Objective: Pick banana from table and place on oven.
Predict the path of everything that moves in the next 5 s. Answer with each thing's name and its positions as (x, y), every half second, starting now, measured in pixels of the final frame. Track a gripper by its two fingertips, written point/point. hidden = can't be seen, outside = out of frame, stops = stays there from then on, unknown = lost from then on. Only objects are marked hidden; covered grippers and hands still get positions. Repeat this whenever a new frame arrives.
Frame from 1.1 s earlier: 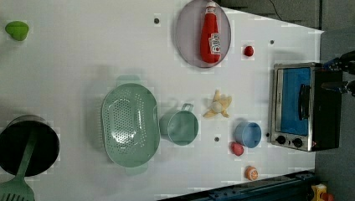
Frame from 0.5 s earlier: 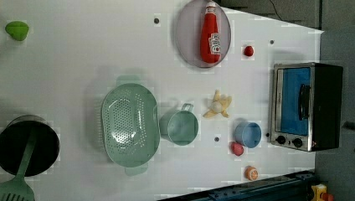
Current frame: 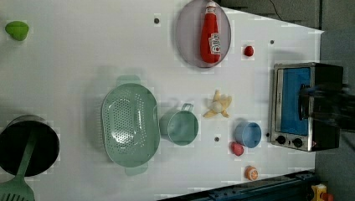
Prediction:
peeled toy banana: (218, 106) (218, 106) (217, 106) (217, 105) (217, 101) (237, 100) (304, 84) (349, 94) (347, 100) (338, 100) (332, 100)
black two-finger gripper: (300, 92)/(311, 115) (250, 100)/(262, 119) (221, 105)/(235, 120) (209, 107)/(222, 118) (209, 107)/(219, 113) (229, 105)/(239, 112) (295, 88)/(305, 94) (343, 94)/(352, 99) (343, 102)/(351, 105) (340, 98)/(347, 102) (337, 94)/(345, 102)

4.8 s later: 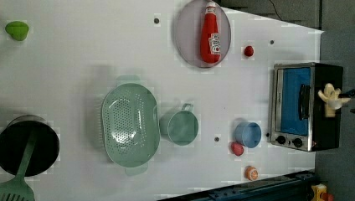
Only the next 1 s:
black two-finger gripper: (338, 96)/(344, 99) (337, 92)/(345, 106) (335, 88)/(346, 113)

